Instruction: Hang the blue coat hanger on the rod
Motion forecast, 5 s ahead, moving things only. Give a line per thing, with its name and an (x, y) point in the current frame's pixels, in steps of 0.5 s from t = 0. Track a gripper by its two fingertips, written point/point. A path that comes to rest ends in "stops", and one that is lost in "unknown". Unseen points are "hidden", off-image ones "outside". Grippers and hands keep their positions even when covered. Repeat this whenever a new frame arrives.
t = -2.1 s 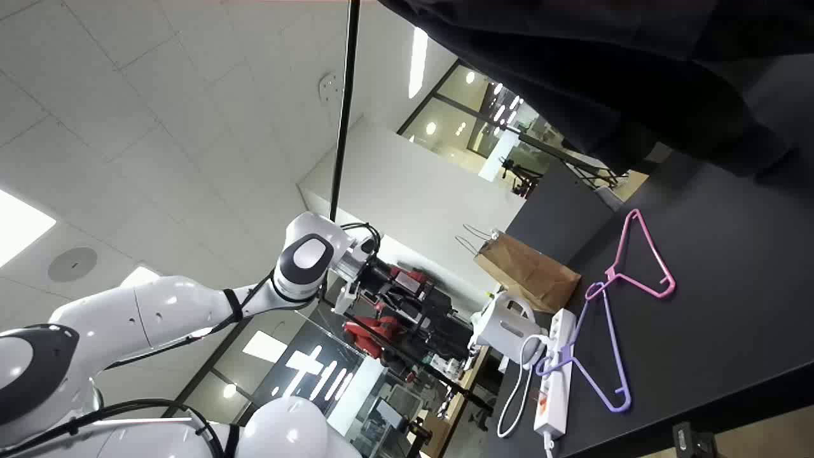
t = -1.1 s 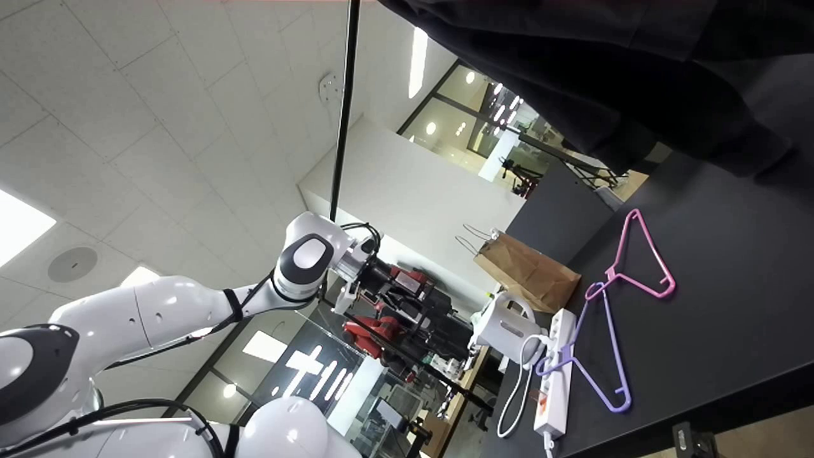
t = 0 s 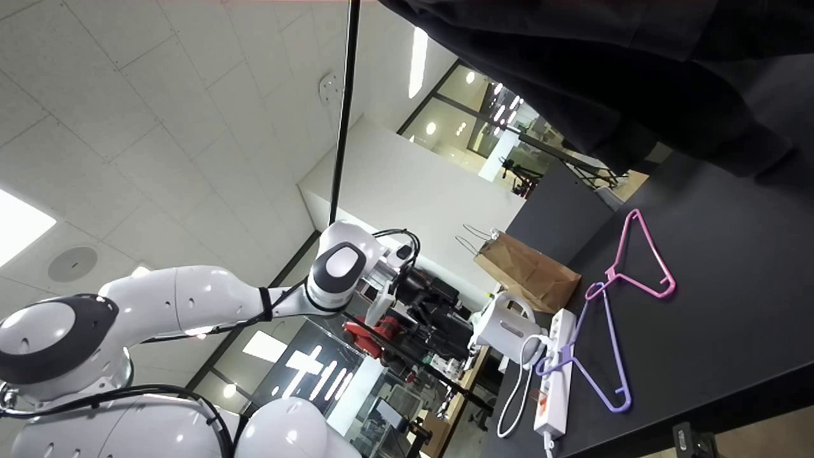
gripper: (469, 316)/(450, 331) (503, 321)/(480, 347) (506, 321)/(483, 347) (509, 321)/(485, 352) (519, 322)/(496, 360) (525, 328)/(501, 366) (525, 326)/(502, 364) (540, 318)/(521, 357) (554, 328)/(537, 366) (564, 338)/(549, 377) (578, 341)/(564, 381)

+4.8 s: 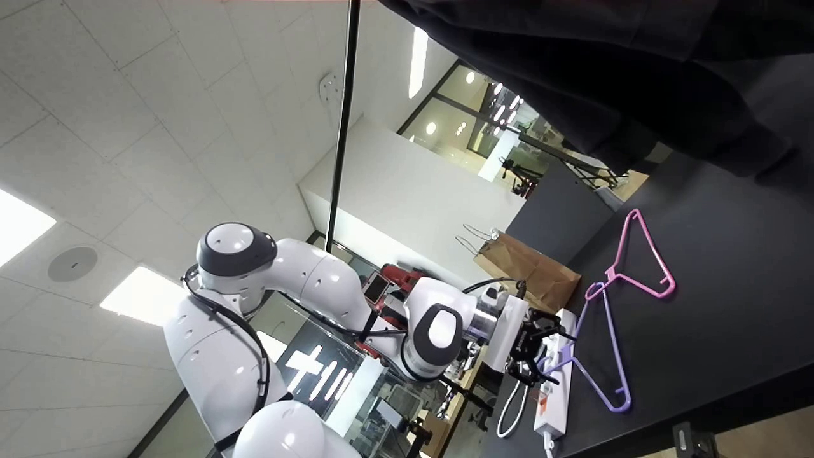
blue-purple coat hanger: (589, 350) (589, 350) (593, 347) (584, 344) (561, 340) (548, 328) (532, 305) (507, 288) (475, 281) (460, 279) (459, 279)
gripper: (573, 340)/(558, 380) (586, 347)/(576, 376) (591, 361)/(589, 368) (580, 361)/(579, 364) (559, 353)/(557, 357) (549, 348)/(547, 351) (531, 315)/(528, 318) (505, 295)/(503, 298) (473, 291)/(470, 293) (457, 287)/(455, 290) (457, 288)/(455, 290)

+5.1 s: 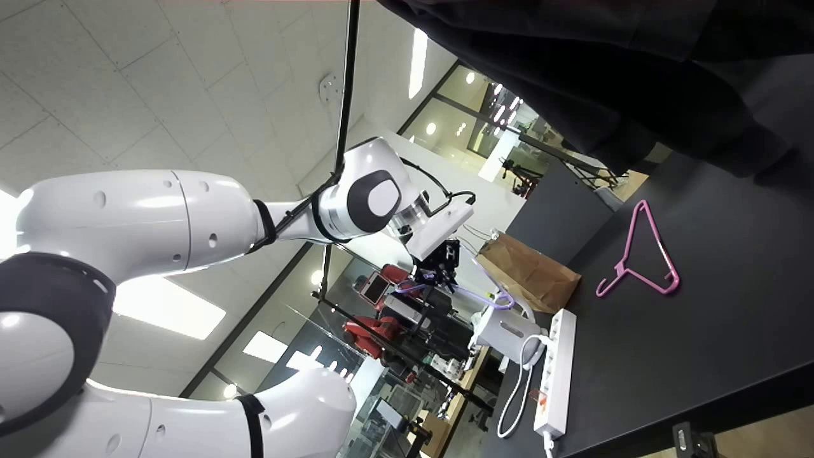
blue-purple coat hanger: (459, 279) (452, 274) (428, 249) (413, 239) (404, 240) (395, 240) (391, 241) (389, 242) (389, 242) (392, 240) (388, 232)
gripper: (457, 288)/(455, 290) (452, 283)/(450, 286) (429, 254)/(427, 256) (408, 239)/(406, 241) (402, 246)/(400, 247) (396, 246)/(394, 248) (390, 248)/(388, 250) (390, 248)/(388, 250) (390, 249)/(388, 250) (392, 247)/(390, 248) (390, 237)/(388, 239)

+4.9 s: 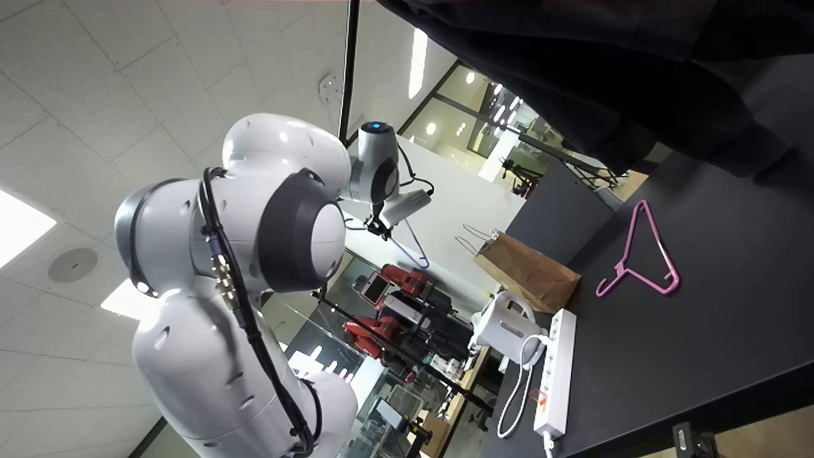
blue-purple coat hanger: (389, 232) (381, 233) (371, 230) (365, 227) (364, 222) (364, 217) (365, 212) (366, 208) (373, 202) (369, 199) (374, 193)
gripper: (390, 238)/(388, 239) (382, 239)/(380, 240) (372, 237)/(369, 238) (365, 235)/(363, 236) (363, 230)/(361, 231) (363, 225)/(360, 226) (364, 222)/(362, 223) (366, 216)/(363, 217) (372, 211)/(369, 212) (372, 201)/(361, 204) (375, 195)/(351, 201)

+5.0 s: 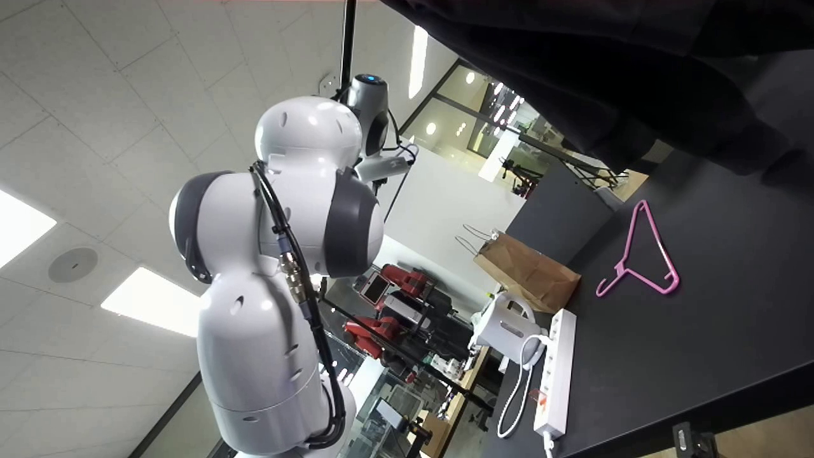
blue-purple coat hanger: (374, 193) (374, 193) (370, 202) (367, 211) (367, 209) (369, 204) (368, 204) (368, 205) (364, 208) (358, 215) (358, 217)
gripper: (375, 195)/(351, 201) (374, 195)/(346, 201) (374, 198)/(344, 202) (375, 202)/(344, 204) (373, 206)/(342, 206) (369, 210)/(337, 205) (364, 206)/(333, 196) (372, 209)/(342, 195) (351, 213)/(320, 201) (315, 227)/(286, 215) (306, 231)/(275, 228)

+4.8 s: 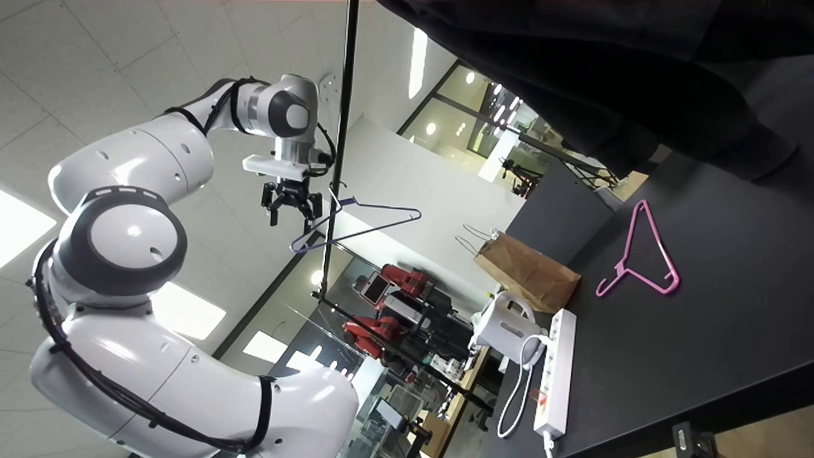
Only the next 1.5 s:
blue-purple coat hanger: (355, 220) (362, 213) (369, 206) (375, 200)
gripper: (308, 233)/(277, 226) (309, 223)/(277, 225) (331, 201)/(300, 217) (353, 164)/(329, 192)

